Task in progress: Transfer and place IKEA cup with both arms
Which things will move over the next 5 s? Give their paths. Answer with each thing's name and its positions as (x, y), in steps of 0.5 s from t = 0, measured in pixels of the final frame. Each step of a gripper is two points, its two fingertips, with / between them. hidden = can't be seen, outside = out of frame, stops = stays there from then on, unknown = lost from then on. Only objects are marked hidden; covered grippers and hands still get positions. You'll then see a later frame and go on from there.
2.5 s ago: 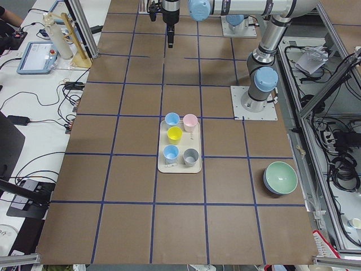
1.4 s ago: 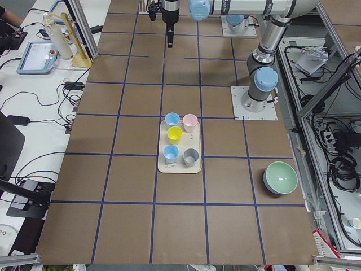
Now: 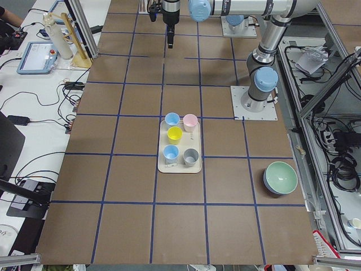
robot's left gripper: (170, 48)/(171, 37) (172, 54)/(174, 40) (170, 41)/(172, 24) (166, 12)/outside outside outside outside outside outside outside outside

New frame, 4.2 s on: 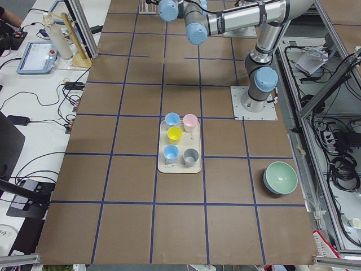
cream plastic cup: hidden hidden hidden hidden hidden (159, 56) (166, 79) (176, 105) (183, 120) (188, 129) (190, 135)
robot's left gripper: outside outside outside outside (160, 6)/(160, 5) (159, 39)/(159, 39) (168, 74)/(168, 74) (181, 101)/(182, 100) (192, 118)/(192, 117) (196, 128)/(196, 128) (196, 132)/(197, 131)

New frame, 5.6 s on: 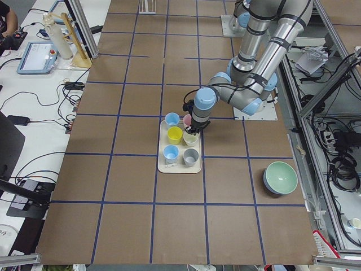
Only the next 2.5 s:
robot's left gripper: (195, 134)/(196, 133) (191, 136)/(201, 130) (185, 126)/(198, 116) (175, 92)/(186, 80) (175, 59)/(181, 48) (176, 43)/(178, 32)

